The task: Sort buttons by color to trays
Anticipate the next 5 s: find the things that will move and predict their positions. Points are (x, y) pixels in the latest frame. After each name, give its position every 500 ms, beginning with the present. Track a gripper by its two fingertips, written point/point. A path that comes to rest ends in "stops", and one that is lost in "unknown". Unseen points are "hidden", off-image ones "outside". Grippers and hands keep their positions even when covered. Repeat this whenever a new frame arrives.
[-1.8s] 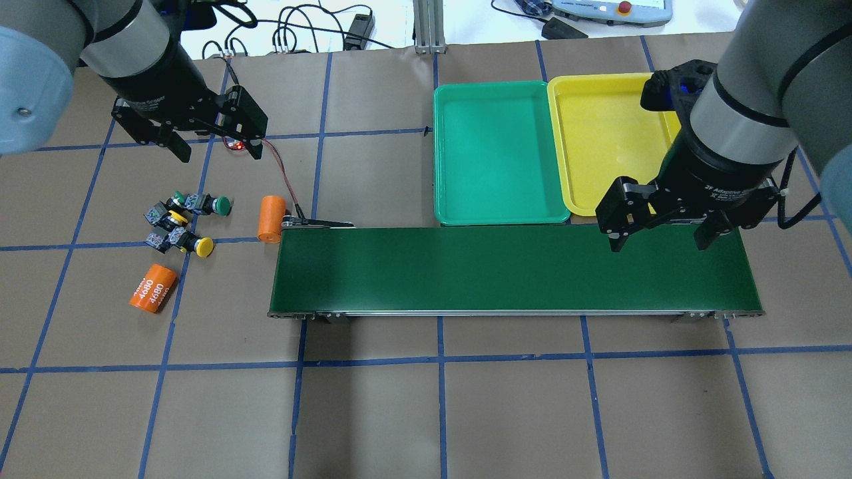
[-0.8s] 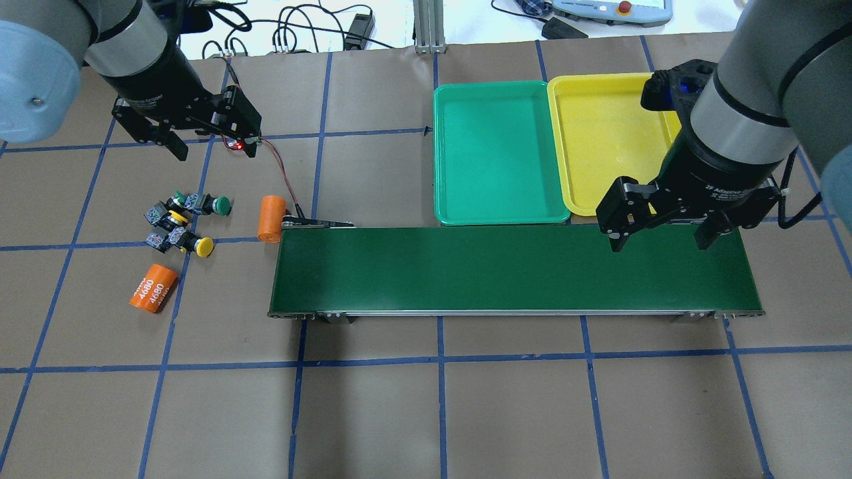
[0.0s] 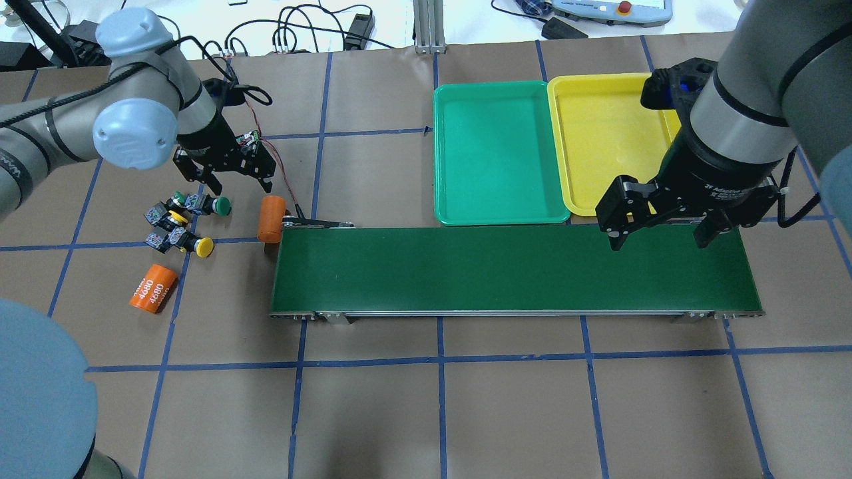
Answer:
plain orange cylinder: (272, 218) (272, 218) (264, 216) (252, 209) (284, 234) (299, 243) (316, 255) (332, 262) (344, 260) (356, 259) (367, 258)
robot's left gripper: (221, 190)/(267, 187) (247, 216)/(288, 214) (259, 214)/(281, 214) (248, 208)/(273, 207) (283, 232)/(309, 233) (299, 234)/(317, 247) (321, 249)/(330, 270) (337, 253)/(343, 276) (320, 226)/(332, 272) (221, 218)/(244, 255) (139, 246)/(171, 266)

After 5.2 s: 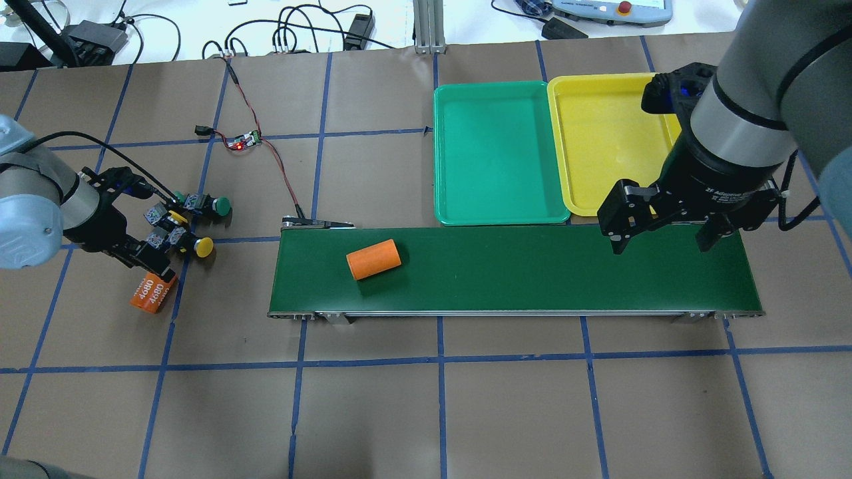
plain orange cylinder: (373, 258) (383, 258) (393, 258) (409, 258) (420, 258) (429, 258) (445, 258) (456, 258) (469, 258) (480, 258) (492, 258)
orange cylinder marked 4680: (153, 287) (153, 287) (156, 285) (191, 250) (248, 242) (295, 253) (320, 265) (329, 266) (341, 266) (352, 266) (364, 266)
robot's left gripper: (136, 262)/(170, 276) (143, 271)/(176, 281) (146, 276)/(168, 283) (173, 238)/(191, 249) (272, 227)/(285, 246) (314, 247)/(318, 272) (321, 249)/(325, 276) (282, 201)/(298, 243) (217, 141)/(223, 180) (209, 172)/(210, 208) (210, 190)/(212, 224)

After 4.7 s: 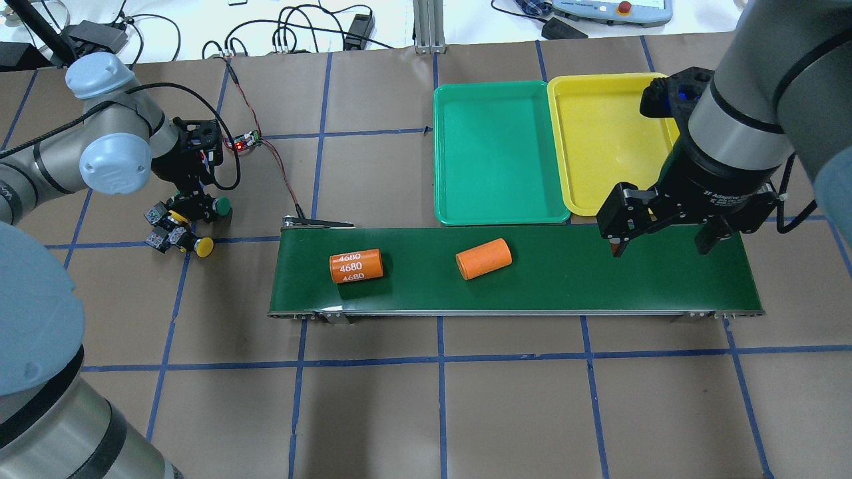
plain orange cylinder: (483, 258) (497, 258) (510, 258) (522, 258) (536, 258) (549, 258) (562, 258) (575, 258) (587, 258) (598, 258) (607, 258)
orange cylinder marked 4680: (355, 266) (369, 266) (382, 266) (394, 266) (408, 266) (419, 266) (433, 264) (445, 263) (459, 264) (469, 266) (478, 265)
green push button: (208, 204) (210, 196) (226, 197) (263, 216) (294, 236) (313, 250) (318, 264) (326, 264) (339, 263) (350, 263) (358, 263)
robot's left gripper: (210, 188)/(213, 222) (210, 188)/(212, 216) (228, 188)/(230, 204) (259, 207)/(272, 218) (285, 235)/(306, 236) (308, 251)/(329, 251) (310, 267)/(331, 267) (316, 265)/(337, 264) (286, 235)/(336, 231) (273, 223)/(323, 217) (271, 223)/(321, 217)

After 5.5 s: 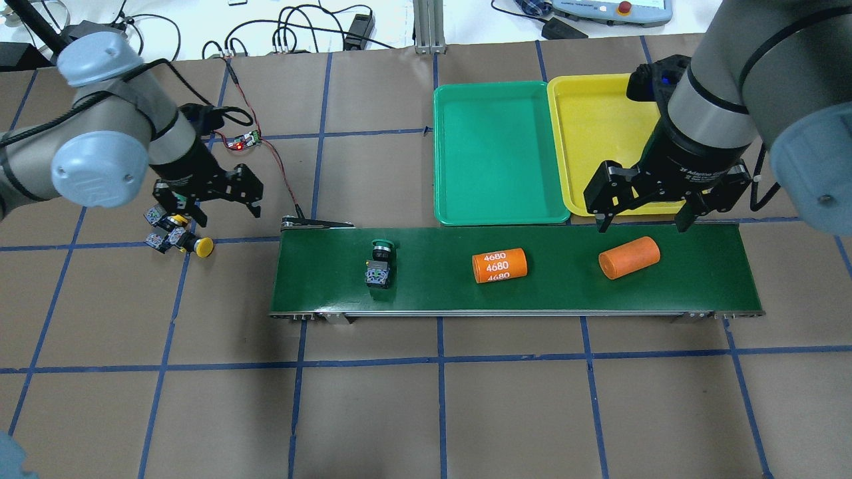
plain orange cylinder: (628, 257) (642, 257) (656, 257) (669, 256) (682, 255) (695, 255) (708, 255) (720, 255) (733, 254) (753, 250) (772, 246)
orange cylinder marked 4680: (499, 265) (513, 265) (526, 265) (539, 265) (551, 265) (563, 265) (576, 264) (589, 264) (602, 263) (614, 263) (627, 263)
green push button: (379, 263) (392, 263) (405, 263) (418, 263) (430, 263) (442, 263) (454, 263) (466, 263) (478, 263) (490, 263) (503, 263)
yellow push button: (192, 242) (192, 242) (192, 242) (192, 242) (191, 242) (190, 230) (216, 231) (273, 255) (318, 273) (333, 273) (349, 273)
robot's left gripper: (212, 222)/(261, 214) (126, 241)/(172, 221) (131, 253)/(171, 223) (161, 251)/(195, 224) (176, 256)/(205, 235) (180, 241)/(199, 230) (222, 228)/(244, 220) (299, 250)/(321, 250) (313, 273)/(337, 276) (289, 239)/(338, 242) (197, 211)/(247, 201)
robot's right gripper: (603, 226)/(675, 226) (601, 220)/(673, 219) (603, 218)/(674, 218) (602, 226)/(672, 225) (598, 219)/(667, 219) (592, 215)/(659, 215) (584, 215)/(648, 215) (581, 217)/(644, 217) (581, 214)/(643, 214) (575, 212)/(636, 215) (537, 220)/(595, 224)

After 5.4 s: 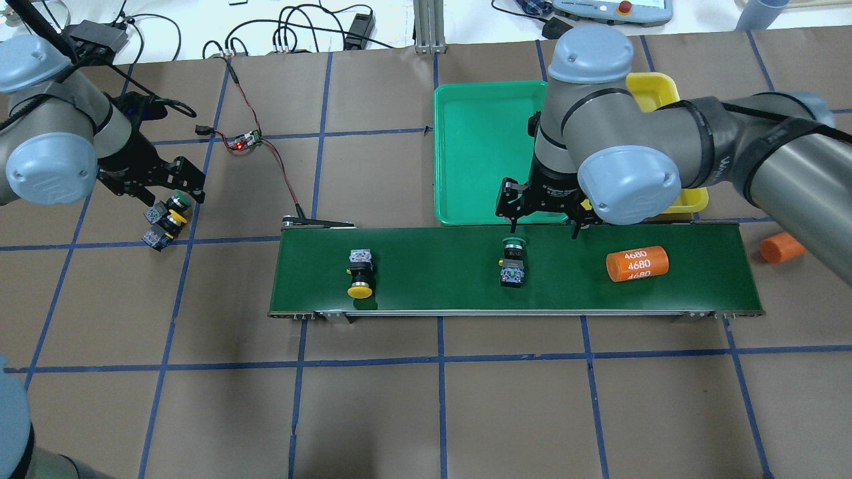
orange cylinder marked 4680: (636, 263) (651, 263) (663, 263) (676, 263) (690, 263) hidden (722, 262) (728, 262) (739, 262) (760, 264) (788, 278)
green push button: (513, 263) (526, 263) (536, 261) (539, 238) (524, 186) (512, 167) stops
yellow push button: (361, 273) (373, 273) (386, 273) (397, 273) (410, 273) (423, 273) (436, 273) (446, 273) (457, 273) (471, 273) (486, 273)
yellow push button: (165, 230) (165, 230) (165, 230) (164, 230) (196, 239) (247, 241) (299, 247) (327, 260) (345, 266) (359, 266) (373, 266)
robot's left gripper: (156, 202)/(202, 199) (141, 204)/(180, 213) (143, 223)/(179, 234) (157, 235)/(174, 242) (181, 246)/(195, 258) (242, 231)/(252, 250) (304, 236)/(306, 259) (324, 256)/(327, 289) (298, 219)/(304, 267) (214, 197)/(233, 237) (150, 214)/(173, 244)
robot's right gripper: (516, 228)/(572, 234) (506, 241)/(559, 246) (515, 252)/(556, 256) (529, 237)/(548, 239) (515, 169)/(533, 171) (503, 155)/(519, 157) (497, 155)/(530, 159) (515, 135)/(565, 143) (546, 155)/(602, 161) (552, 180)/(612, 188) (543, 204)/(602, 211)

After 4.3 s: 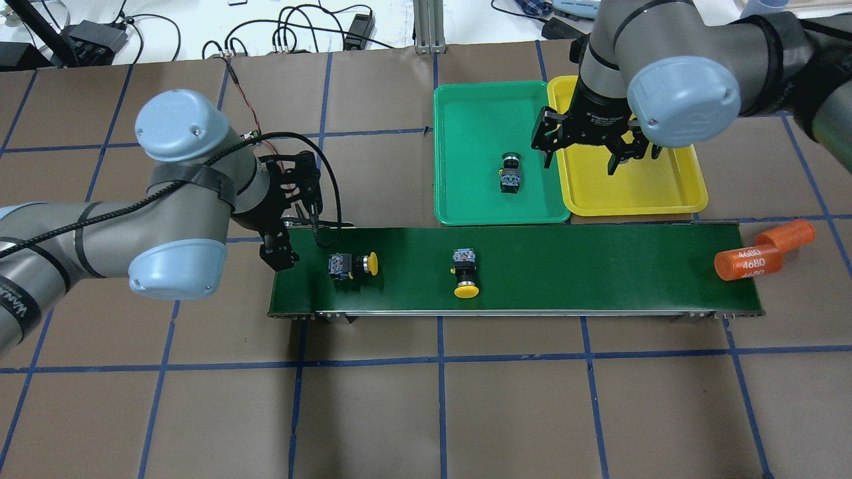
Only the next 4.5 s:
plain orange cylinder: (787, 237) (786, 237) (771, 214) hidden hidden hidden (758, 184) stops
orange cylinder marked 4680: (748, 262) (775, 267) (805, 297) (826, 323) (833, 335) (835, 337) (835, 337) hidden hidden hidden
yellow push button: (465, 273) (479, 273) (494, 273) (509, 273) (523, 273) (531, 272) (566, 225) (607, 162) (613, 154) (614, 154)
yellow push button: (353, 266) (366, 266) (381, 266) (396, 266) (409, 266) (418, 266) (430, 265) (444, 265) (456, 265) (468, 265)
green push button: hidden (169, 212) (169, 212) (169, 212) (169, 212) (169, 212) (175, 200) (220, 174) (291, 212) (340, 250)
robot's left gripper: (260, 203)/(272, 248) (176, 204)/(198, 238) (126, 203)/(155, 228) (147, 185)/(176, 208) (157, 199)/(185, 220) (155, 205)/(180, 223) (170, 204)/(184, 213) (213, 169)/(226, 183) (290, 202)/(297, 222) (342, 244)/(342, 268)
robot's right gripper: (552, 172)/(611, 179) (549, 187)/(609, 194) (525, 219)/(583, 226) (500, 235)/(555, 241) (497, 248)/(548, 253) (518, 257)/(542, 260) (555, 207)/(578, 210) (593, 148)/(614, 148) (604, 134)/(626, 134) (599, 124)/(648, 127)

